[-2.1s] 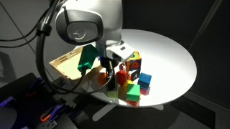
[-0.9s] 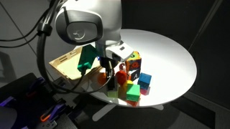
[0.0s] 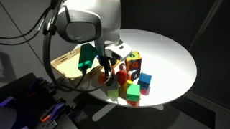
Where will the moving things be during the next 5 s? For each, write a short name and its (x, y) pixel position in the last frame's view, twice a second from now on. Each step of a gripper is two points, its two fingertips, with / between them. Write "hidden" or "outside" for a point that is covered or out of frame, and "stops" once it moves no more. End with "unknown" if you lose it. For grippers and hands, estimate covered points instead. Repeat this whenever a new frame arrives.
gray cube: (113, 85) (113, 85) (115, 79) (115, 72) (109, 70) (105, 68) (102, 66) (101, 64) stops
gripper: (109, 85)/(108, 77) (109, 85)/(108, 77) (113, 81)/(111, 73) (114, 73)/(112, 66) (107, 71)/(103, 64) (106, 70)/(99, 64) (103, 68)/(96, 62) (101, 65)/(94, 60) stops

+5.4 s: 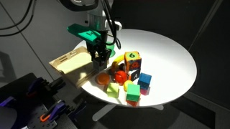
gray cube: (100, 64) (100, 65) (100, 68) (105, 67) (103, 62) (102, 56) (99, 52) (96, 51) stops
gripper: (101, 66)/(94, 61) (101, 66)/(94, 61) (101, 69)/(94, 65) (107, 68)/(100, 64) (107, 61)/(99, 58) (105, 54)/(98, 52) (101, 53)/(94, 50) (98, 52)/(90, 50) stops

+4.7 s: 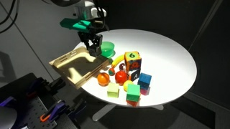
gray cube: (95, 51) (95, 51) (95, 51) (93, 52) (90, 54) (89, 58) (88, 64) stops
gripper: (97, 52)/(89, 49) (97, 52)/(89, 49) (96, 52)/(89, 50) (95, 53)/(88, 51) (92, 54)/(84, 52) (91, 60)/(84, 58) (91, 61)/(83, 58) (93, 60)/(82, 56) (94, 59)/(82, 56) (95, 54)/(83, 51) (97, 47)/(84, 45)

